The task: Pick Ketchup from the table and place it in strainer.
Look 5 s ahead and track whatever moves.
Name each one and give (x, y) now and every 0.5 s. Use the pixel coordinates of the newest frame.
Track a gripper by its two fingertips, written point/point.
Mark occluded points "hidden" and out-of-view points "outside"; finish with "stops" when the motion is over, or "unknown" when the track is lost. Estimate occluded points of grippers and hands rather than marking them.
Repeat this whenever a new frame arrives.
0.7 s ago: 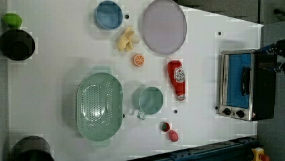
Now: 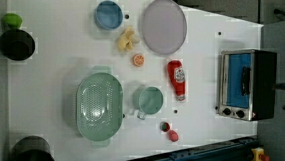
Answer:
red ketchup bottle: (177, 78) (177, 78) (177, 78) (177, 78) (178, 78) (179, 76) (192, 73) (222, 69) (208, 75) (173, 85) (131, 94)
black two-finger gripper: (274, 86)/(280, 86) (232, 85)/(238, 83) (197, 82)/(204, 80) (187, 78)/(193, 78) (173, 82)/(181, 82) (168, 86)/(176, 86) (183, 82)/(189, 82) (212, 78)/(218, 78) (196, 85)/(203, 86) (161, 97)/(168, 98) (121, 105)/(127, 107)

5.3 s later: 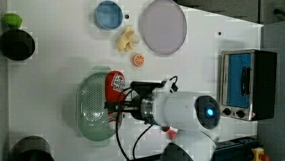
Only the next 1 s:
red ketchup bottle: (115, 97) (105, 97) (101, 97)
black two-finger gripper: (105, 105)/(111, 106) (102, 104)/(108, 104) (126, 91)/(132, 92)

